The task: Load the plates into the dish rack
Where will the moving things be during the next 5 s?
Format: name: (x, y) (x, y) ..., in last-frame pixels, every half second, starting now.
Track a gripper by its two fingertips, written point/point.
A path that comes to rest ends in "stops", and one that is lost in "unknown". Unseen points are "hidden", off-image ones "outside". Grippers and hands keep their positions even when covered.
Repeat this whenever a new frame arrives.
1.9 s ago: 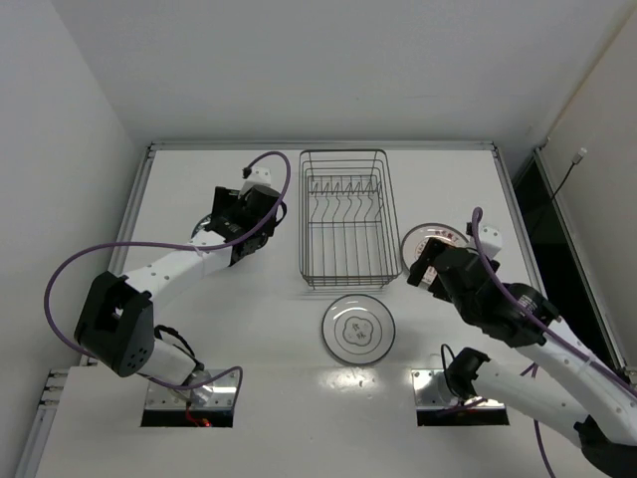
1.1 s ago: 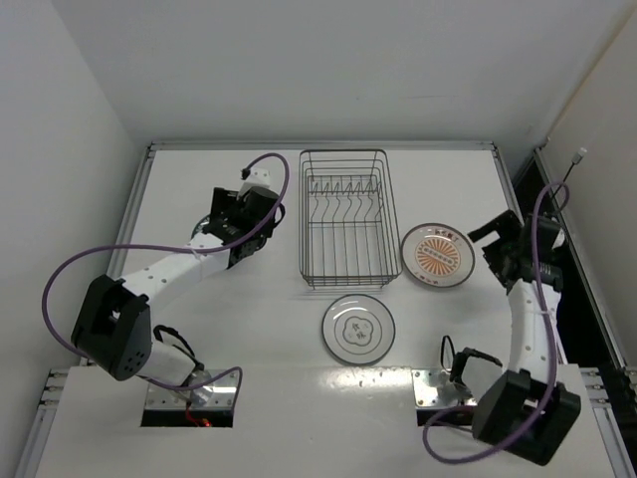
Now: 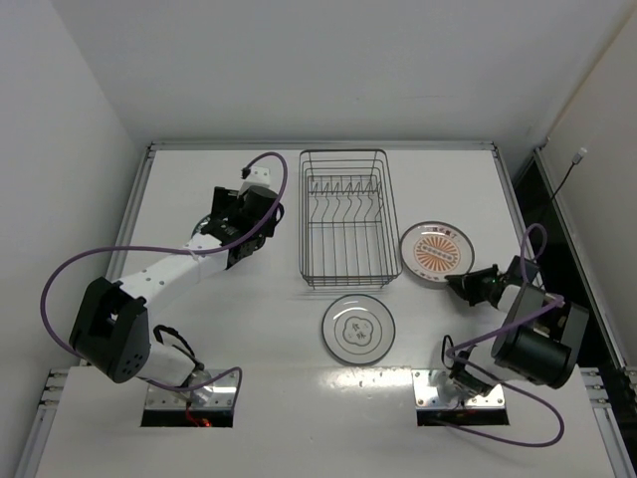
orange sunburst plate: (437, 252) (450, 180) (405, 175) (387, 179) (379, 181) (382, 179) (382, 178) (379, 182) stops
robot's left gripper: (221, 215)/(257, 218) (222, 215)/(257, 218) (222, 215)/(257, 218) (222, 215)/(257, 218) (223, 216)/(258, 220) (227, 225)/(260, 232) (230, 228)/(262, 236) (232, 228)/(264, 236) (232, 227)/(265, 235) (232, 228)/(263, 237) (230, 238)/(259, 247)
robot's right gripper: (448, 278)/(448, 278) (465, 199)/(465, 199) (428, 185)/(428, 185) (408, 190)/(408, 190) (399, 187)/(404, 187) (410, 180)/(424, 182) (397, 184)/(411, 185) (403, 185)/(403, 185) (386, 188)/(386, 188) (371, 187)/(392, 187) (407, 228)/(434, 230)

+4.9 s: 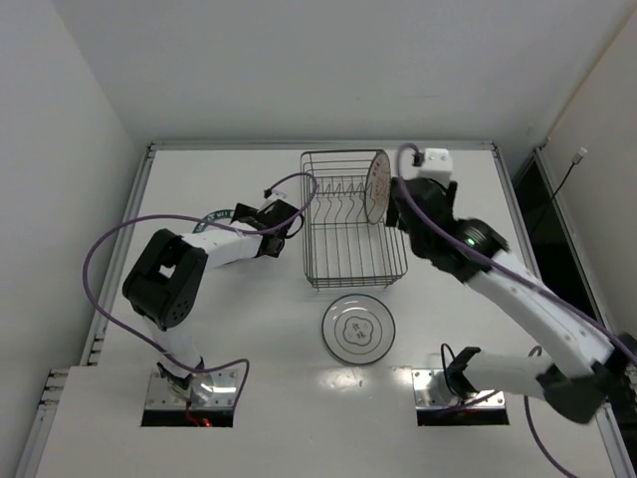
green-rimmed plate: (225, 237) (223, 237) (216, 237) (234, 219) (291, 170) (351, 173) (364, 187) (363, 191) (367, 191) stops
robot's left gripper: (230, 235)/(260, 244) (234, 239)/(257, 246) (244, 242)/(244, 242) (246, 221)/(246, 221) (278, 166)/(278, 166) (350, 170)/(350, 170) (361, 177)/(361, 177) (360, 183)/(360, 183) (354, 178)/(373, 175) (317, 193)/(346, 204) (262, 227)/(296, 243)
robot's right gripper: (401, 203)/(428, 206) (389, 292)/(410, 292) (399, 299)/(417, 301) (414, 308)/(429, 311) (412, 311)/(422, 314) (413, 313)/(423, 316) (413, 313)/(425, 316) (414, 314)/(426, 317) (411, 314)/(427, 319) (389, 331)/(405, 340) (375, 325)/(384, 337)

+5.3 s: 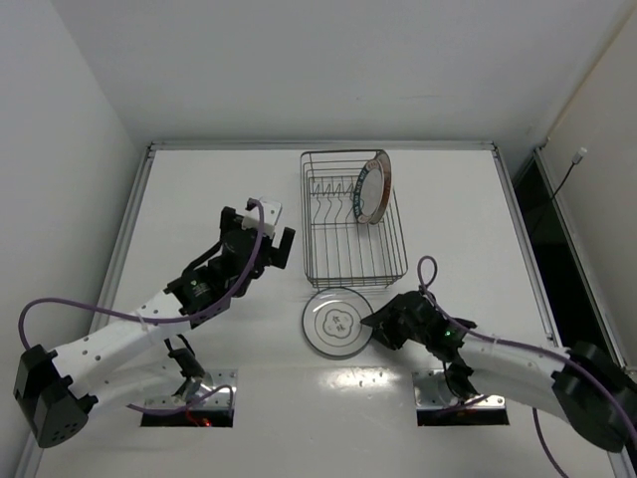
white plate with black motif: (337, 322) (331, 328) (336, 289) (381, 194) (363, 166) (361, 177) (364, 176) (358, 181) (354, 185) stops
robot's left gripper: (247, 223)/(284, 236) (225, 224)/(264, 231) (208, 226)/(248, 227) (209, 227)/(249, 227) (213, 227)/(253, 229) (220, 229)/(258, 233) stops
robot's right gripper: (363, 324)/(369, 332) (359, 339)/(359, 339) (368, 300)/(368, 300) (405, 183)/(405, 183) (384, 164)/(384, 164) (382, 170)/(382, 170) (384, 171)/(384, 171) (376, 175)/(376, 175) (367, 173)/(367, 173) (370, 175)/(370, 175) (365, 187)/(369, 187)

